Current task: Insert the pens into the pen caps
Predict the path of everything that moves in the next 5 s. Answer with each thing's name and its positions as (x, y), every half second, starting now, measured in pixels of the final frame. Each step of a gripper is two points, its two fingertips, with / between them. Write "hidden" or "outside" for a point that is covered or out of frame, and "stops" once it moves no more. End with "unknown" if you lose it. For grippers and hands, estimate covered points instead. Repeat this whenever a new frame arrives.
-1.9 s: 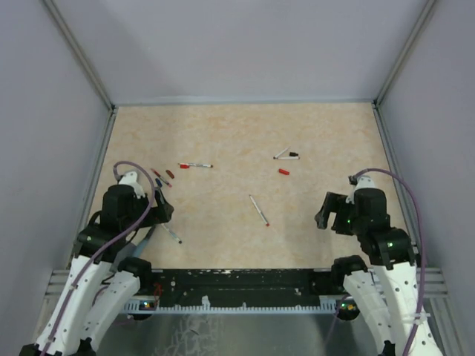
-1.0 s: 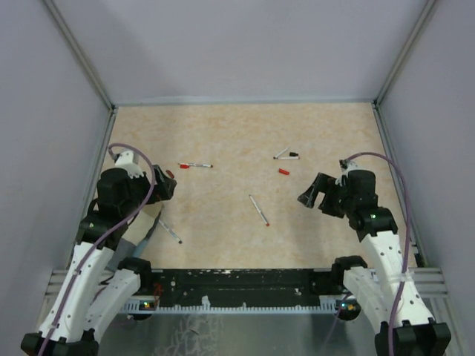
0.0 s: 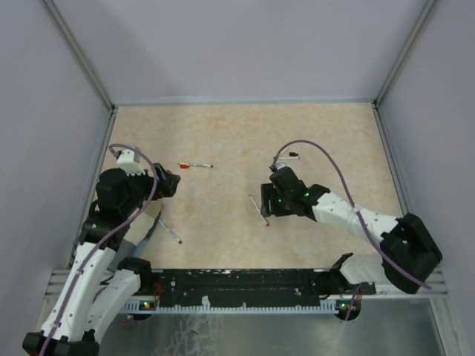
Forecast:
white pen with red end: (259, 210) (259, 210) (259, 210) (258, 211) (262, 216) (254, 212) (239, 206) (232, 204) (228, 202) (221, 199) (208, 196)
robot's left gripper: (156, 178)/(178, 176) (157, 178)/(179, 177) (158, 179)/(180, 177) (159, 179)/(180, 177) (166, 183)/(186, 181) (208, 207)/(225, 205) (224, 208)/(240, 205) (237, 207)/(240, 206) (236, 205)/(237, 205) (229, 202)/(230, 202) (215, 195)/(216, 196)
robot's right gripper: (262, 212)/(277, 210) (254, 215)/(264, 211) (259, 218)/(267, 215) (262, 220)/(265, 219) (265, 222)/(266, 222) (256, 222)/(257, 222) (240, 218)/(241, 218) (234, 216)/(235, 216) (235, 215)/(239, 215) (257, 212)/(269, 211) (275, 202)/(288, 201)

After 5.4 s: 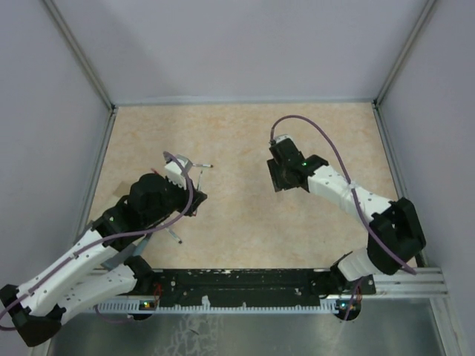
white pen with red end: (197, 193) (197, 194) (197, 195) (197, 195) (197, 195) (197, 195) (197, 195) (197, 195) (197, 195) (201, 198) (214, 211)
red pen cap: hidden hidden (284, 171) (284, 171) (286, 177) (287, 179) (287, 179) (286, 179) (286, 179) (284, 193) (273, 207)
robot's left gripper: (204, 194)/(206, 195) (204, 197)/(205, 198) (203, 196)/(204, 197) (203, 196)/(204, 197) (203, 196)/(204, 197) (203, 196)/(204, 197) (203, 196)/(204, 197) (203, 196)/(204, 197) (202, 196)/(203, 196) (206, 199)/(207, 199) (220, 215)/(221, 215)
robot's right gripper: (279, 185)/(292, 181) (276, 175)/(286, 168) (279, 171)/(287, 165) (279, 172)/(285, 168) (283, 176)/(286, 174) (284, 182)/(290, 180) (284, 182)/(290, 180) (284, 181)/(289, 179) (286, 180)/(288, 179) (283, 193)/(285, 192) (271, 207)/(273, 207)

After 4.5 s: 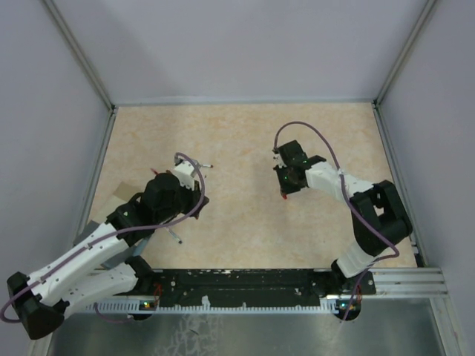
white pen with red end: (201, 198) (214, 212) (227, 219) (236, 222) (246, 228) (248, 228) (250, 228) (252, 227) (253, 226) (254, 222) (257, 215)
red pen cap: (284, 194) (272, 208) (264, 203) (266, 203) (265, 200) (264, 200) (263, 200) (262, 201) (261, 201) (260, 200) (262, 195)
robot's left gripper: (207, 199)/(208, 199) (220, 215)/(221, 216) (233, 223)/(234, 223) (242, 227)/(243, 228) (253, 233)/(254, 233) (256, 234)/(257, 235) (256, 234)/(257, 234) (257, 233)/(258, 233) (258, 231)/(259, 231) (259, 228)/(260, 228) (264, 220)/(265, 220)
robot's right gripper: (283, 193)/(284, 193) (271, 207)/(273, 207) (264, 201)/(265, 202) (266, 200)/(267, 201) (266, 198)/(267, 199) (264, 196)/(265, 197) stops

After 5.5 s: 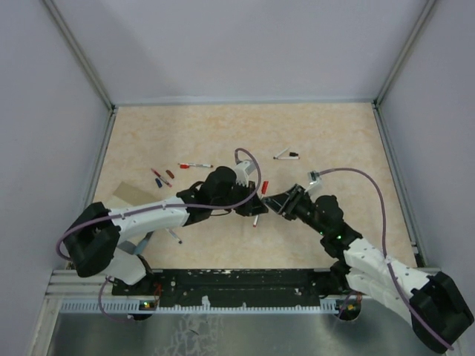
white pen with red end: (260, 207) (255, 213) (254, 215) (254, 216) (254, 216) (254, 215) (248, 221) (241, 227) (240, 221) (242, 208) (241, 197)
red pen cap: (264, 188) (262, 194) (261, 197) (262, 197) (262, 198) (261, 198) hidden (245, 211) (247, 203) (249, 188) (248, 177)
robot's left gripper: (266, 209)/(267, 209) (260, 215)/(260, 216) (262, 219)/(263, 219) (263, 219)/(264, 220) (264, 219)/(264, 219) (265, 216)/(265, 216) (257, 221)/(258, 222) (238, 236)/(239, 236) (250, 218)/(251, 219) (253, 215)/(253, 215) (251, 196)/(251, 197)
robot's right gripper: (263, 199)/(267, 200) (275, 184)/(280, 186) (265, 183)/(271, 184) (259, 185)/(265, 185) (259, 187)/(262, 188) (259, 189)/(260, 189) (251, 198)/(253, 198) (235, 213)/(237, 214) (246, 195)/(247, 195) (252, 193)/(253, 194) (255, 204)/(260, 204)

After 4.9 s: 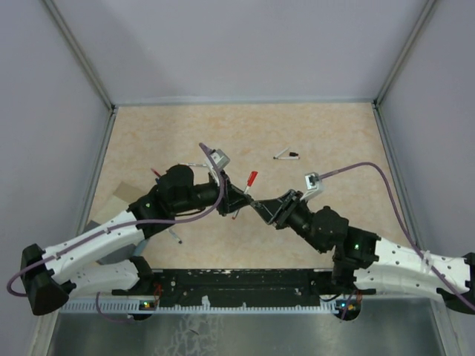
white pen with red end: (243, 198) (232, 204) (231, 202) (228, 197) (221, 186) (218, 177) (220, 178) stops
red pen cap: (252, 178) (239, 185) (238, 183) (235, 179) (231, 175) hidden hidden hidden hidden (222, 166) (222, 166)
robot's left gripper: (252, 198)/(253, 199) (242, 205)/(243, 207) (241, 210)/(242, 211) (234, 193)/(235, 193) (219, 188)/(220, 188) (221, 180)/(222, 180) (218, 178)/(223, 179) (214, 165)/(222, 165) (193, 166)/(200, 165) (169, 172)/(177, 170) (163, 209)/(171, 205)
robot's right gripper: (252, 202)/(257, 202) (263, 217)/(269, 217) (269, 231)/(278, 231) (272, 229)/(281, 230) (273, 232)/(280, 232) (271, 234)/(278, 235) (271, 235)/(278, 236) (271, 235)/(277, 236) (271, 236)/(277, 237) (270, 233)/(278, 233) (260, 227)/(268, 225)

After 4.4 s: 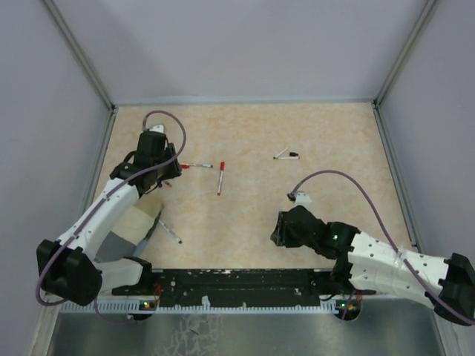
white pen with dark blue end: (171, 232) (171, 232) (171, 232) (172, 231) (177, 227) (185, 220) (198, 214) (206, 210) (204, 210) (202, 211) (200, 213)
robot's left gripper: (172, 170)/(179, 168) (163, 203)/(171, 200) (160, 224)/(167, 218) (162, 224)/(168, 220) (164, 222)/(169, 219) (184, 210)/(188, 208) (204, 199)/(211, 196) (196, 205)/(205, 202) (199, 200)/(203, 199) (198, 201)/(200, 200) (195, 206)/(198, 206)
robot's right gripper: (272, 236)/(280, 236) (260, 227)/(269, 225) (261, 233)/(269, 231) (259, 233)/(267, 232) (257, 234)/(266, 233) (257, 235)/(265, 233) (260, 237)/(268, 235) (261, 238)/(269, 237) (262, 239)/(270, 237) stops

